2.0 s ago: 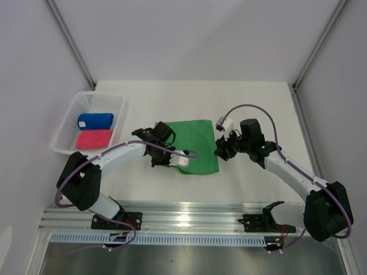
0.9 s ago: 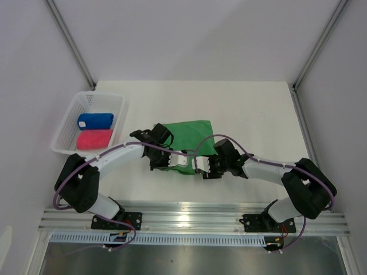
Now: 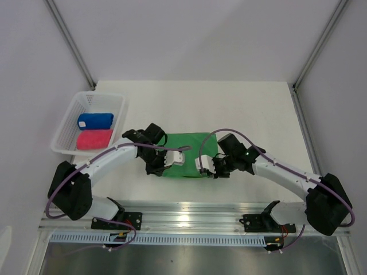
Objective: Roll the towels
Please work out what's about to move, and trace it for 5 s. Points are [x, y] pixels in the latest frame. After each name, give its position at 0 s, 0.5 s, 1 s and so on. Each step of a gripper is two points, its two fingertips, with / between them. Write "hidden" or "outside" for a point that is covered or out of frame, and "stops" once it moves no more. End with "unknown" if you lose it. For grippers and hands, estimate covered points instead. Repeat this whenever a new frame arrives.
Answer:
robot's left gripper: [161, 175]/[161, 175] [161, 166]/[161, 166] [161, 151]/[161, 151] [164, 144]/[164, 144] [162, 141]/[166, 144] [159, 138]/[164, 142] [162, 143]/[166, 146] [163, 144]/[163, 144] [162, 143]/[162, 143] stops
robot's right gripper: [209, 176]/[209, 176] [208, 172]/[208, 172] [206, 150]/[206, 150] [208, 149]/[208, 149] [208, 137]/[211, 133] [202, 142]/[205, 138] [207, 151]/[210, 148] [212, 148]/[212, 148] [214, 140]/[214, 140] [213, 139]/[215, 138] [217, 130]/[221, 129]

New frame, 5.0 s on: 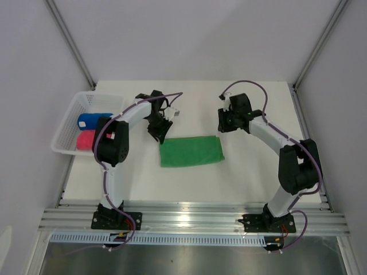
green towel: [192, 151] [192, 151] [191, 151] [191, 140] [192, 133] [192, 133] [192, 134] [192, 136] [190, 138] stops
robot's left gripper: [159, 141]/[162, 143] [157, 141]/[160, 143] [155, 140]/[158, 142] [151, 135]/[157, 138] [171, 150]/[172, 161] [177, 147]/[172, 158] [174, 148]/[171, 154] [174, 153]/[174, 153] [172, 157]/[172, 157] stops
robot's right gripper: [219, 130]/[222, 129] [223, 145]/[224, 145] [216, 156]/[216, 156] [213, 125]/[213, 125] [217, 126]/[220, 127] [220, 130]/[232, 128] [228, 123]/[244, 116] [222, 140]/[230, 126] [203, 168]/[200, 152] [209, 165]/[209, 148] [197, 169]/[194, 155]

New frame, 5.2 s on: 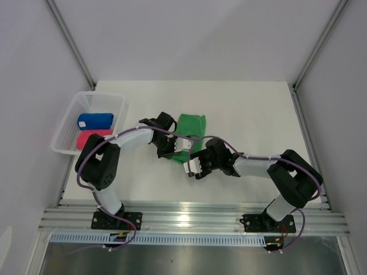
green towel: [188, 140] [188, 142] [189, 147] [189, 149] stops
robot's left gripper: [171, 158]/[171, 158] [170, 160]/[170, 161] [168, 165]/[167, 172] [169, 158]/[168, 167] [176, 162]/[172, 175] [179, 167]/[174, 178] [180, 168]/[175, 177] [178, 173]/[178, 173] [177, 164]/[177, 164] stops
robot's right gripper: [196, 169]/[193, 157] [194, 166]/[194, 166] [195, 171]/[195, 171] [198, 169]/[198, 169] [198, 167]/[198, 167] [199, 174]/[200, 167] [210, 168]/[212, 158] [215, 165]/[218, 156] [211, 166]/[212, 156] [202, 179]/[200, 168] [197, 184]/[195, 173]

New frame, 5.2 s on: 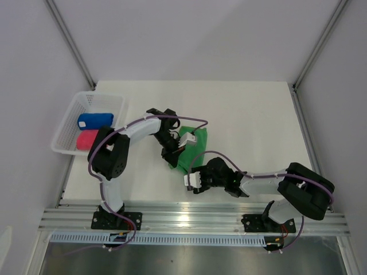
green towel: [190, 151] [189, 151] [190, 153] [190, 151] [191, 150] [192, 151] [191, 151] [191, 153] [191, 156] stops
robot's left gripper: [176, 167]/[176, 167] [176, 167]/[176, 167] [174, 172]/[174, 176] [177, 169]/[176, 174] [177, 165]/[178, 171] [180, 167]/[182, 174] [181, 171]/[181, 171] [177, 178]/[177, 178] [177, 174]/[177, 174] stops
robot's right gripper: [194, 183]/[193, 171] [192, 175]/[192, 175] [195, 175]/[195, 175] [197, 169]/[197, 169] [197, 168]/[197, 168] [198, 167]/[198, 167] [199, 167]/[199, 167] [199, 174]/[199, 174] [201, 171]/[203, 167] [208, 153]/[215, 143] [196, 162]/[198, 151]

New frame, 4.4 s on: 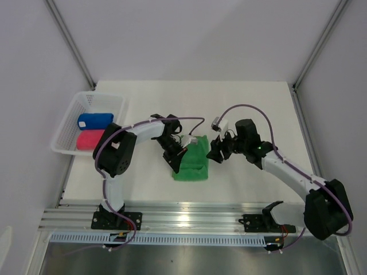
green towel: [191, 159] [191, 159] [190, 159] [191, 158] [193, 156] [194, 154] [194, 153] [194, 152] [194, 151] stops
robot's left gripper: [178, 172]/[178, 172] [178, 172]/[178, 172] [178, 172]/[178, 172] [177, 171]/[178, 172] [177, 160]/[179, 163] [179, 154]/[180, 155] [182, 160]/[183, 162] [182, 166]/[182, 169] [165, 103]/[174, 123] [178, 140]/[180, 155] [183, 158]/[180, 172]
robot's right gripper: [207, 156]/[212, 148] [198, 156]/[201, 142] [192, 177]/[193, 167] [192, 171]/[192, 171] [195, 166]/[195, 166] [195, 160]/[195, 160] [197, 160]/[197, 160] [199, 160]/[199, 160] [199, 159]/[199, 159] [197, 156]/[197, 156] [196, 158]/[196, 158]

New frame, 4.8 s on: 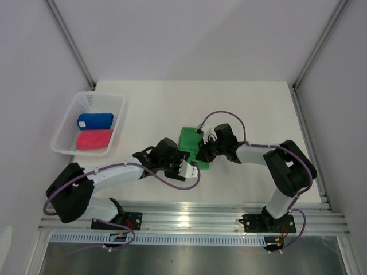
green towel: [194, 148] [194, 148] [194, 148] [194, 148] [192, 149] [190, 150] [189, 150] [189, 153] [189, 158] [189, 161] [189, 162]
robot's left gripper: [183, 157]/[180, 171] [184, 158]/[180, 169] [182, 161]/[181, 164] [182, 161]/[182, 163] [181, 162]/[180, 163] [181, 164]/[180, 165] [180, 166]/[180, 167] [179, 167]/[179, 168] [178, 171]/[178, 172] stops
robot's right gripper: [196, 158]/[196, 158] [197, 158]/[197, 158] [197, 157]/[197, 157] [203, 148]/[208, 144] [214, 155]/[218, 147] [202, 172]/[202, 161] [202, 172]/[202, 161] [200, 165]/[200, 165] [199, 175]/[199, 175] stops

